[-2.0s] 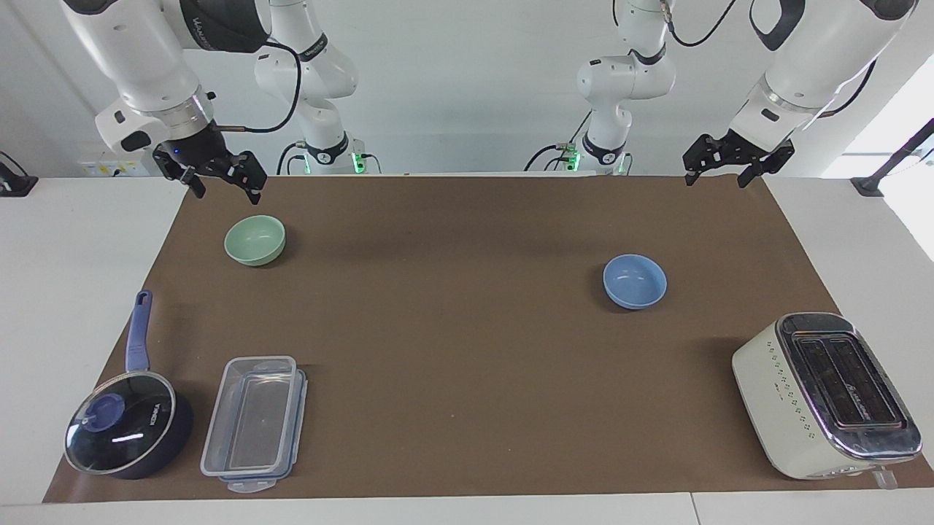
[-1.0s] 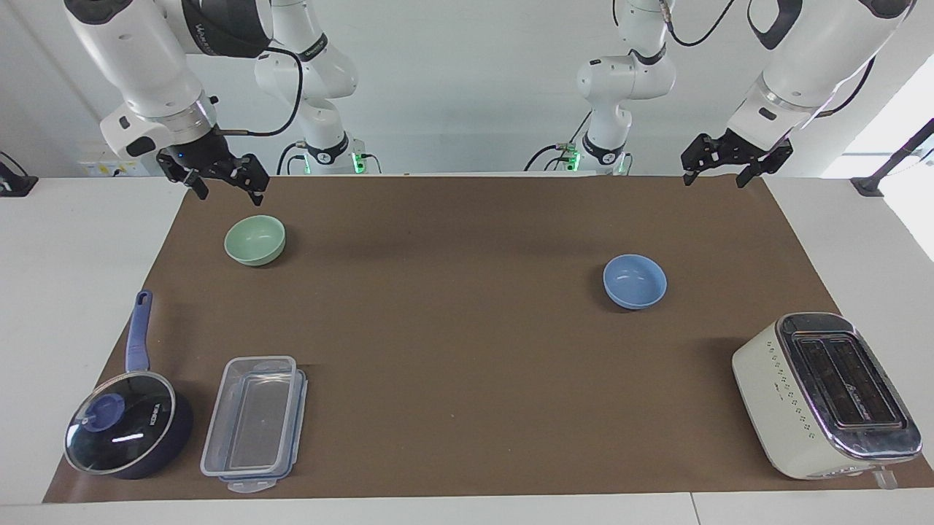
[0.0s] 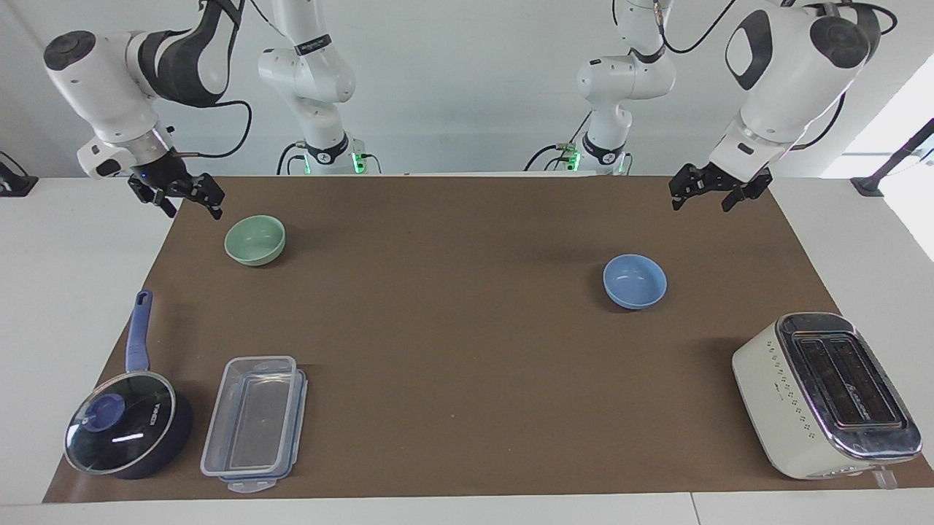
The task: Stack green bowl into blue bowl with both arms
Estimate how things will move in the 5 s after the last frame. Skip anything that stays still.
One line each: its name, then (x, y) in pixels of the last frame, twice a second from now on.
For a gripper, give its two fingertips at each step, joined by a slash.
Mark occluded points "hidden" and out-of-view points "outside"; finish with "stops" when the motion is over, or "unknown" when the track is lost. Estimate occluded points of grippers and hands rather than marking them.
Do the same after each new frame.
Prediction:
green bowl: (254, 241) (254, 241) (254, 241) (254, 241) (253, 238) (271, 243) (309, 243) (364, 236) (388, 236) (425, 244) (452, 255)
blue bowl: (635, 281) (635, 281) (635, 281) (635, 281) (637, 280) (569, 274) (499, 264) (457, 263) (461, 270) stops
robot's left gripper: (666, 226)/(710, 227) (643, 260)/(682, 262) (639, 275)/(677, 277) (649, 280)/(663, 281) (663, 284)/(665, 284) (611, 274)/(613, 273) (498, 255)/(500, 254) (482, 260)/(483, 260) (475, 262)/(493, 259) (529, 260)/(567, 254) (634, 246)/(675, 243)
robot's right gripper: (181, 219)/(223, 217) (195, 239)/(235, 233) (215, 241)/(250, 236) (220, 247)/(240, 245) (227, 245)/(229, 244) (231, 248)/(233, 248) (290, 246)/(292, 246) (331, 239)/(333, 238) (353, 236)/(354, 236) (399, 247)/(400, 247) (431, 262)/(433, 262)

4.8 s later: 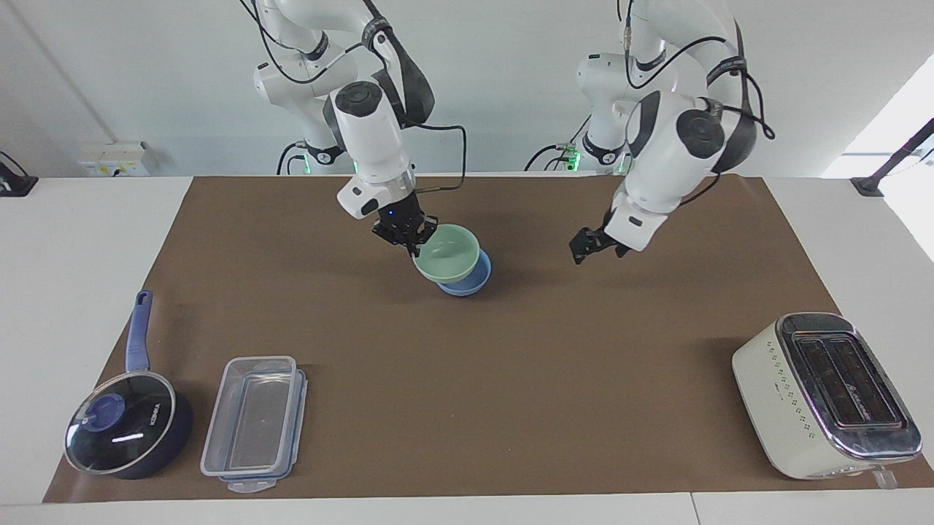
green bowl: (445, 254) (466, 257) (463, 259) stops
robot's left gripper: (611, 258)/(650, 252) (674, 208)/(719, 207) (683, 180)/(730, 181) (683, 190)/(731, 193) stops
robot's right gripper: (427, 261)/(429, 261) (438, 260)/(439, 260) (428, 262)/(430, 262) (429, 264)/(431, 263) (430, 263)/(431, 263) (432, 262)/(434, 262) (414, 260)/(440, 258) (323, 240)/(368, 238) (262, 225)/(309, 228) (235, 223)/(283, 229) (235, 214)/(282, 220)

